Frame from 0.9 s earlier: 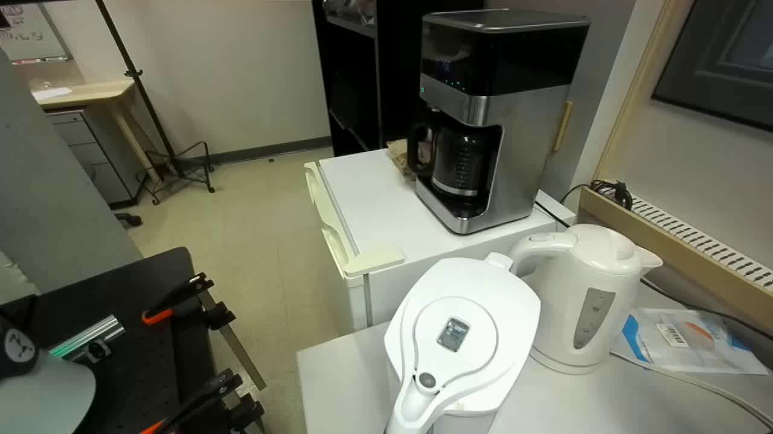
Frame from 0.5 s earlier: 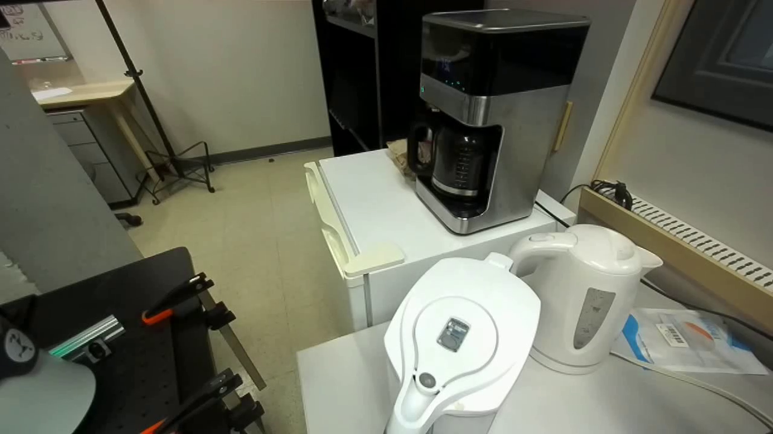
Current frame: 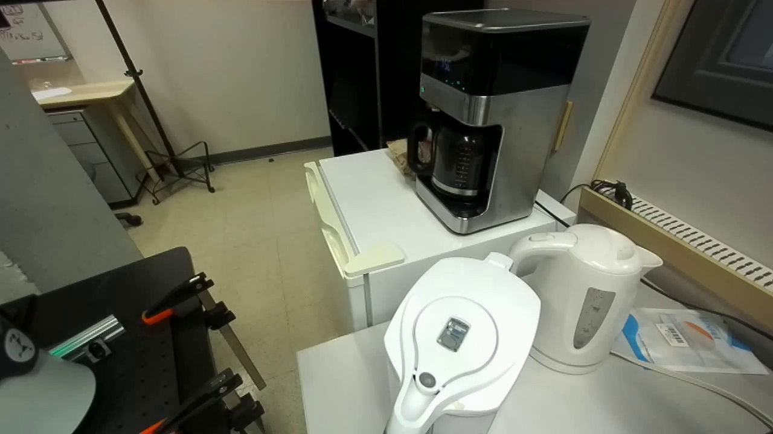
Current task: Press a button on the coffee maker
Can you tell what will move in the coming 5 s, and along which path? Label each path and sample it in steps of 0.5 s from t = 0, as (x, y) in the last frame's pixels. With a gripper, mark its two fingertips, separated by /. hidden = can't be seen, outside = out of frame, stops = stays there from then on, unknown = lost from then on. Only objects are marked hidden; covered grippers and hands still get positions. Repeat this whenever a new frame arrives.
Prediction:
gripper: outside (323, 14)/(306, 28) (342, 72)/(330, 82) (366, 95)/(366, 95) (398, 93)/(397, 93) (424, 97)/(424, 97) (439, 100)/(439, 100) (446, 101)/(446, 101) (451, 100)/(451, 100) stops

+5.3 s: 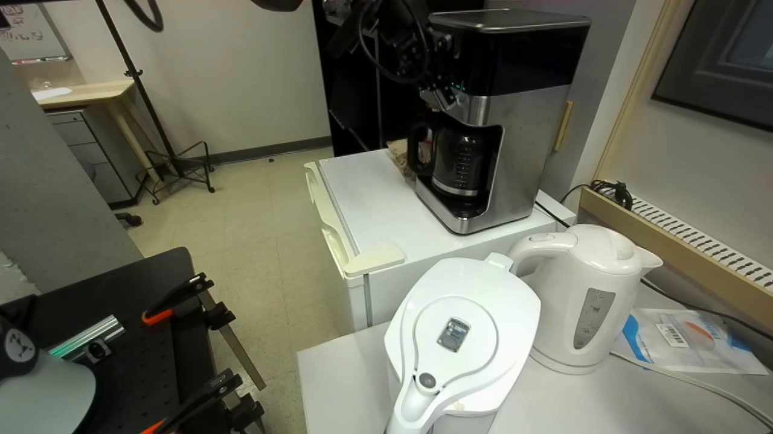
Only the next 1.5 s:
gripper: (452, 106)/(452, 106) (448, 109)/(447, 109) (419, 112)/(419, 112) (400, 99)/(400, 99)

